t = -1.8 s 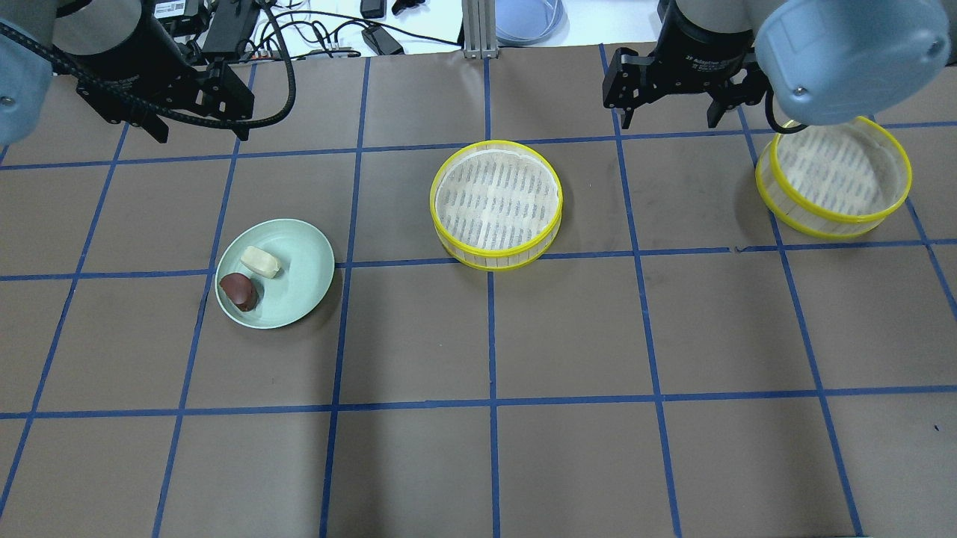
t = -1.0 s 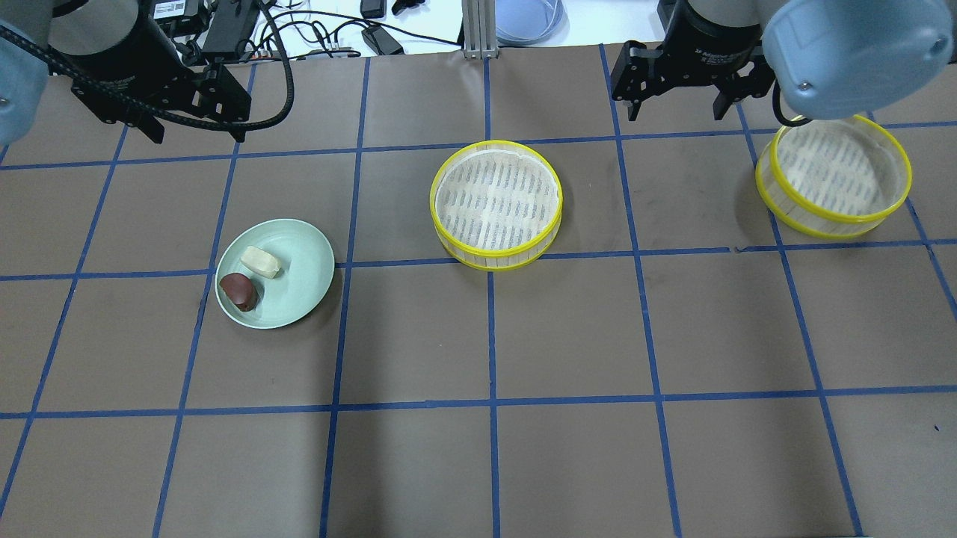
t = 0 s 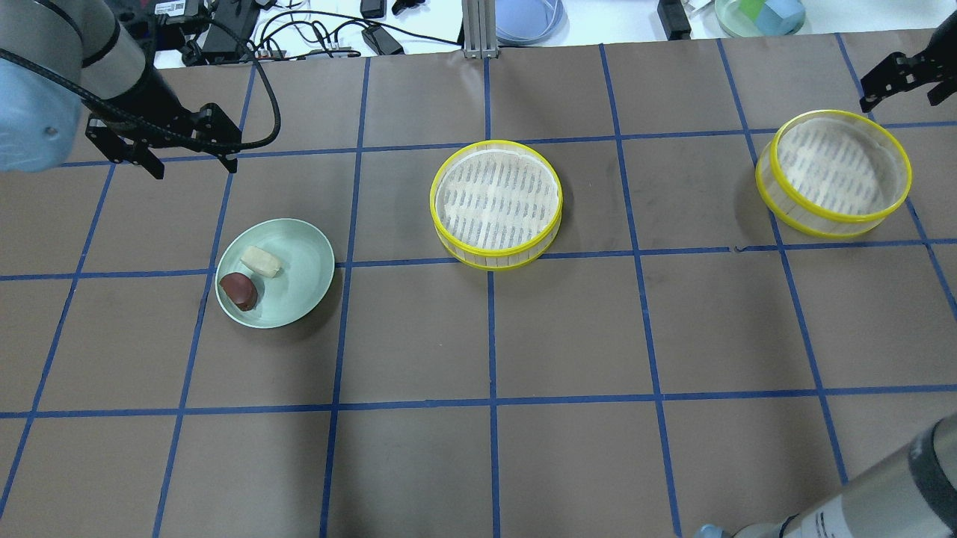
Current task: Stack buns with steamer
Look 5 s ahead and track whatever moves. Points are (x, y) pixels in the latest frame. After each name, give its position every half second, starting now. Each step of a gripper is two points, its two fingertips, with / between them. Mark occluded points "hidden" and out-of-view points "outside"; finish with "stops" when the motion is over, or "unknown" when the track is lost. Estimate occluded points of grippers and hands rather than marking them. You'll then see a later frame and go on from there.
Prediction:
white bun: (262, 262) (262, 262) (262, 262) (263, 264) (264, 242) (326, 151) (436, 151) (472, 182) (498, 216) stops
yellow-rimmed steamer basket: (833, 175) (833, 175) (833, 175) (833, 175) (834, 177) (845, 170) (819, 154) (784, 144) (748, 135) (687, 131) (612, 134)
robot's left gripper: (176, 192)/(240, 185) (211, 221)/(266, 214) (232, 247)/(283, 241) (252, 270)/(276, 267) (260, 232)/(267, 230) (318, 156)/(322, 153) (432, 148)/(436, 144) (466, 197)/(474, 190) (440, 188)/(480, 150) (326, 156)/(374, 128) (237, 201)/(291, 198)
robot's right gripper: (882, 119)/(942, 114) (890, 145)/(945, 137) (879, 159)/(931, 151) (878, 166)/(921, 159) (890, 168)/(900, 166) (904, 158)/(909, 157) (890, 142)/(895, 141) (850, 132)/(857, 132) (813, 124)/(819, 124) (773, 123)/(780, 123) (681, 134)/(687, 135)

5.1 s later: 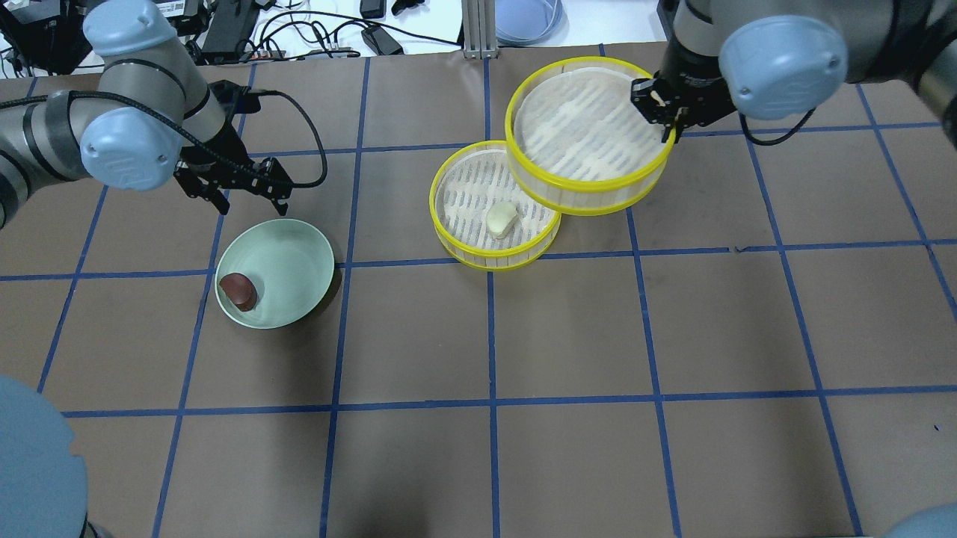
brown bun: (239, 291) (239, 291) (239, 292) (241, 291) (236, 272) (222, 218) (213, 173) (236, 150) (265, 138) (298, 135) (364, 137)
yellow-rimmed steamer basket: (589, 136) (511, 159) (498, 175) (496, 179) stops
robot's left gripper: (226, 220)/(279, 222) (218, 259)/(262, 273) (224, 279)/(264, 294) (232, 290)/(258, 299) (235, 272)/(243, 275) (221, 215)/(229, 217) (210, 168)/(217, 169) (232, 145)/(240, 146) (264, 133)/(272, 133) (290, 131)/(298, 129) (350, 134)/(357, 130)
robot's right gripper: (653, 142)/(659, 143) (577, 169)/(583, 170) (565, 184)/(571, 185) (563, 187)/(568, 188) (563, 191)/(568, 192) (562, 192)/(568, 193) (563, 194)/(568, 195) (563, 193)/(568, 194) (562, 193)/(567, 194) (551, 188)/(577, 194) (547, 159)/(602, 171)

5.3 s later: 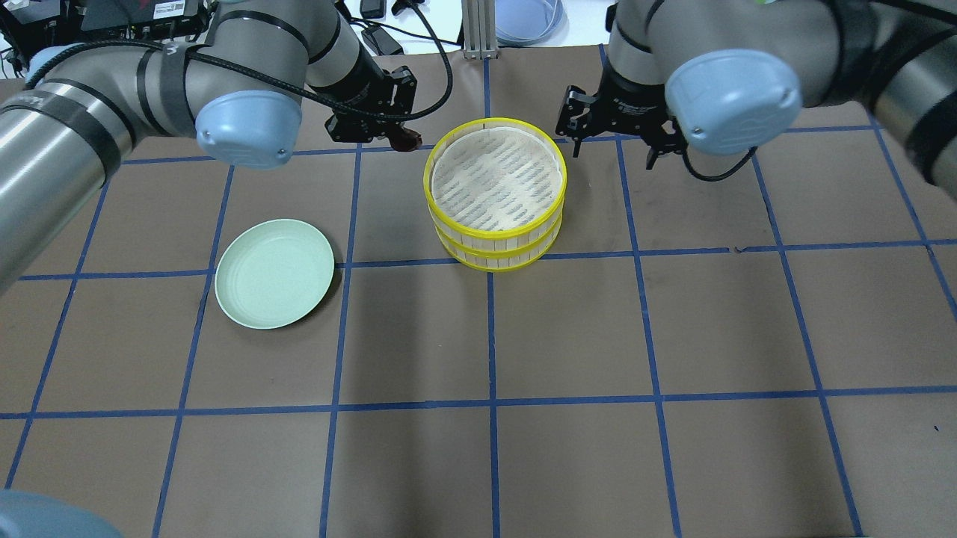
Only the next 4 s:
brown bun: (404, 139) (445, 145) (468, 159) (461, 173) stops
robot's left gripper: (396, 139)/(403, 134) (458, 145)/(464, 139) (458, 162)/(488, 129) (435, 153)/(478, 116) (327, 146)/(383, 128) (208, 161)/(277, 158) (160, 180)/(239, 177) (168, 183)/(246, 175) (171, 185)/(249, 177)
robot's right gripper: (579, 153)/(644, 165) (634, 149)/(713, 153) (650, 153)/(732, 153) (651, 157)/(732, 157) (650, 155)/(732, 154) stops

